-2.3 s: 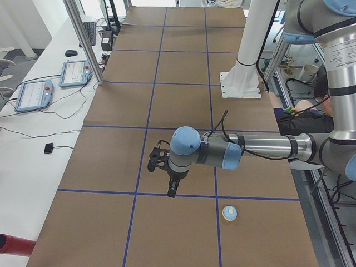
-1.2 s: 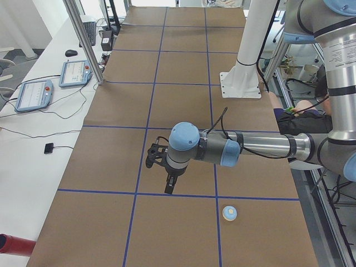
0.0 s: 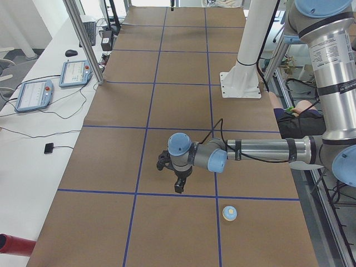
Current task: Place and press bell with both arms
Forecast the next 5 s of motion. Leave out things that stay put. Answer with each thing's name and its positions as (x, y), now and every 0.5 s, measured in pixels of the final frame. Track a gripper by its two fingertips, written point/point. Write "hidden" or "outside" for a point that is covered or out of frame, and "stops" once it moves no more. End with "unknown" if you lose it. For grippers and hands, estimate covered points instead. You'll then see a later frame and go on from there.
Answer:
small blue bell with cream base: (230, 213) (230, 213) (230, 213) (230, 213) (230, 213) (231, 213) (231, 213) (224, 198) (216, 181) (193, 151) (172, 122)
robot's left gripper: (181, 190)/(188, 173) (213, 211)/(217, 193) (227, 224)/(231, 206) (232, 223)/(235, 205) (232, 223)/(235, 204) (229, 223)/(233, 205) (230, 221)/(233, 207) (229, 215)/(232, 202) (215, 189)/(218, 177) (191, 162)/(194, 151) (171, 129)/(174, 120)

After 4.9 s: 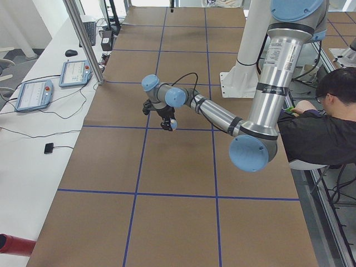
small blue bell with cream base: (172, 124) (169, 108) (165, 92) (162, 81) (161, 82) (160, 82) hidden hidden hidden (160, 82) (160, 82)
robot's left gripper: (172, 132)/(175, 123) (167, 104)/(168, 96) (164, 88)/(164, 82) (163, 85)/(163, 79) (163, 86)/(164, 79) (160, 83)/(161, 74) (148, 82)/(150, 73) (141, 102)/(146, 92) (143, 138)/(152, 125) (159, 181)/(167, 164) (187, 208)/(191, 187)
robot's right gripper: (171, 14)/(171, 10) (171, 14)/(170, 10) (171, 14)/(170, 10) (171, 13)/(170, 10) (171, 13)/(170, 10) (170, 13)/(169, 10) (165, 15)/(164, 11) (160, 19)/(159, 16) (157, 30)/(156, 27) (155, 44)/(155, 39) (154, 61)/(154, 55)

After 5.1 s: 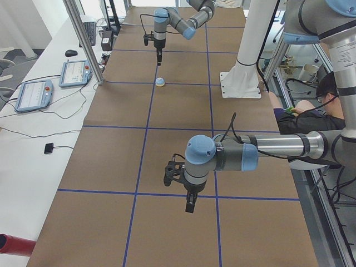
robot's left gripper: (191, 209)/(194, 188) (197, 205)/(200, 184) (197, 204)/(199, 182) (197, 203)/(199, 182) (197, 203)/(199, 182) (197, 203)/(199, 182) (196, 203)/(198, 182) (189, 198)/(190, 177) (178, 188)/(180, 168) (172, 184)/(176, 164) (172, 185)/(176, 165)
robot's right gripper: (154, 63)/(154, 58) (155, 71)/(155, 71) (153, 74)/(153, 74) (153, 76)/(153, 76) (154, 77)/(154, 77) (154, 77)/(154, 77) (149, 72)/(149, 72) (142, 61)/(143, 57) (144, 42)/(144, 37) (155, 22)/(155, 18) (171, 11)/(169, 7)

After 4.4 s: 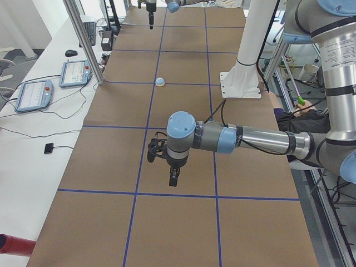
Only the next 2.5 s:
robot's right gripper: (152, 25)/(152, 21) (168, 13)/(166, 9) (180, 7)/(178, 3) stops

